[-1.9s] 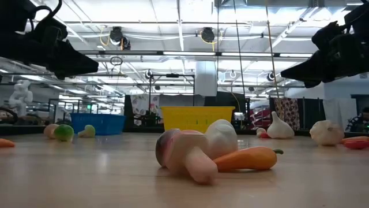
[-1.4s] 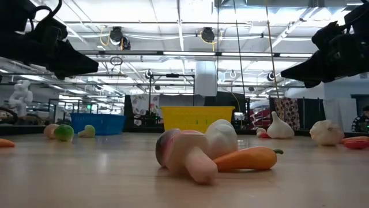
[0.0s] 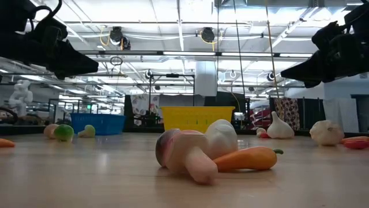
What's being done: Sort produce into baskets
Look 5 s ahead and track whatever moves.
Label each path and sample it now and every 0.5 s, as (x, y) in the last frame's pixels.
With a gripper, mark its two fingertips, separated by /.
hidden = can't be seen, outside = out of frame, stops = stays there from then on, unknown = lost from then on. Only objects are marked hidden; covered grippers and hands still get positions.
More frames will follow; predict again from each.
robot's left gripper: (98, 72)/(98, 67) (98, 72)/(98, 67) (98, 72)/(98, 67) (99, 69)/(99, 62) (101, 60)/(100, 53) (106, 47)/(100, 41) (88, 74)/(80, 71) (82, 95)/(71, 94) (81, 105)/(55, 102) (74, 128)/(43, 132) (79, 134)/(49, 141)
robot's right gripper: (280, 75)/(280, 75) (280, 75)/(280, 75) (280, 75)/(280, 75) (278, 53)/(278, 53) (273, 39)/(273, 40) (245, 26)/(244, 29) (229, 30)/(226, 35) (222, 34)/(219, 37) (222, 34)/(219, 37) (219, 54)/(216, 56) (218, 53)/(215, 55)

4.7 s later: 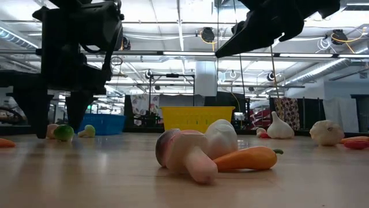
green toy cabbage: (64, 133) (64, 133) (68, 132) (118, 102) hidden hidden hidden hidden hidden hidden hidden
robot's left gripper: (72, 133)/(41, 138) (77, 135)/(46, 142) (67, 138)/(51, 140) (105, 115)/(98, 117) (194, 71)/(192, 74) (202, 74)/(200, 77) (203, 73)/(198, 79) (206, 63)/(202, 71) (210, 30)/(205, 23) (219, 20)/outside (232, 50)/(220, 26)
robot's right gripper: (219, 54)/(215, 56) (218, 53)/(215, 55) (218, 53)/(215, 55) (227, 59)/(223, 60) (243, 59)/(239, 61) (244, 60)/(240, 63) (243, 60)/(240, 62) (244, 60)/(240, 63) (244, 60)/(240, 63) (244, 60)/(241, 63) (260, 47)/(253, 56)

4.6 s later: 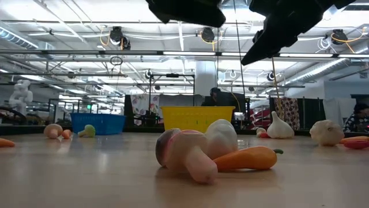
red-capped mushroom: (190, 157) (190, 157) (190, 157) (190, 157) (185, 157) (182, 71) (189, 66) (194, 83) (189, 117) (186, 134) (186, 135)
robot's left gripper: (223, 25)/(220, 2) (226, 73)/(210, 61) (220, 128)/(203, 140) (213, 154)/(191, 177) (204, 165)/(187, 182) (208, 73)/(202, 70) (197, 67)/(196, 68) (199, 89)/(199, 90) (197, 98)/(197, 100) (185, 93)/(183, 96) (95, 70)/(84, 67)
robot's right gripper: (244, 60)/(242, 64) (264, 43)/(256, 53) (270, 36)/(261, 47) (271, 36)/(260, 47) (271, 36)/(260, 46) (270, 35)/(260, 46) (280, 12)/(267, 28) (276, 20)/(265, 30) (259, 30)/(250, 35) (256, 32)/(249, 37) (256, 31)/(248, 36)

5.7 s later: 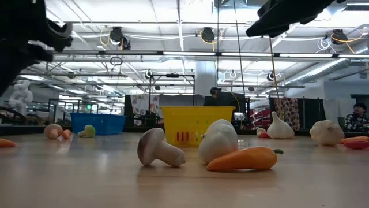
pale green toy vegetable: hidden hidden hidden hidden hidden (108, 77) (190, 70) (204, 83) hidden hidden hidden
robot's left gripper: outside outside outside outside outside (115, 84)/(110, 85) (199, 74)/(200, 72) (204, 90)/(207, 88) (202, 92)/(206, 90) (226, 60)/(232, 56) (250, 82)/(256, 79)
robot's right gripper: (254, 28)/(247, 34) (251, 23)/(244, 29) (251, 23)/(244, 29) (251, 23)/(244, 29) (251, 24)/(244, 30) (252, 26)/(245, 32) (270, 57)/(261, 60) (262, 63)/(255, 63) (270, 73)/(262, 73) (283, 68)/(277, 70) (297, 65)/(291, 68)

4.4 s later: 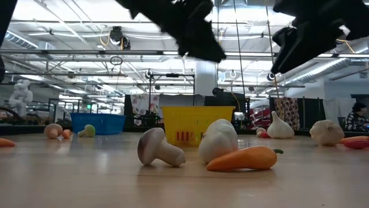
robot's left gripper: (221, 63)/(226, 59) (247, 72)/(253, 69) (245, 91)/(250, 91) (236, 101)/(239, 100) (210, 69)/(212, 65) (178, 66)/(177, 61) (174, 77)/(174, 72) (173, 77)/(171, 74) (181, 70)/(179, 66) (184, 67)/(182, 62) (184, 65)/(181, 61)
robot's right gripper: (280, 72)/(273, 73) (294, 62)/(288, 65) (298, 76)/(296, 75) (311, 82)/(307, 82) (324, 91)/(316, 90) (351, 101)/(340, 102) (344, 114)/(330, 114) (289, 85)/(281, 85) (254, 109)/(259, 108) (255, 130)/(262, 129) (259, 134)/(264, 134)

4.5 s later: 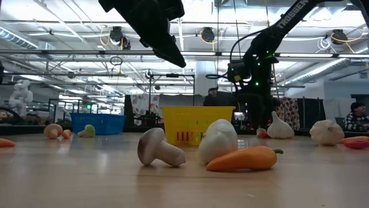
tan mushroom: (261, 132) (259, 133) (258, 133) (257, 132) (253, 121) (236, 81) (225, 73) (218, 68) (216, 67) (214, 66) (212, 65)
small red pepper: (266, 135) (270, 135) (273, 135) stops
robot's left gripper: (184, 67)/(182, 62) (184, 65)/(181, 61) (184, 66)/(181, 61) (184, 66)/(181, 60) (190, 62)/(186, 58) (209, 57)/(210, 60) (212, 48)/(213, 51) (213, 53)/(215, 56) (213, 54)/(215, 57) (212, 56)/(215, 60) (212, 59)/(213, 60)
robot's right gripper: (255, 130)/(262, 129) (259, 134)/(264, 134) (257, 134)/(261, 133) (259, 134)/(260, 133) (253, 121)/(254, 121) (238, 82)/(238, 84) (226, 73)/(226, 75) (222, 71)/(222, 72) (217, 67)/(217, 69) (215, 66)/(215, 67) (213, 65)/(213, 66)

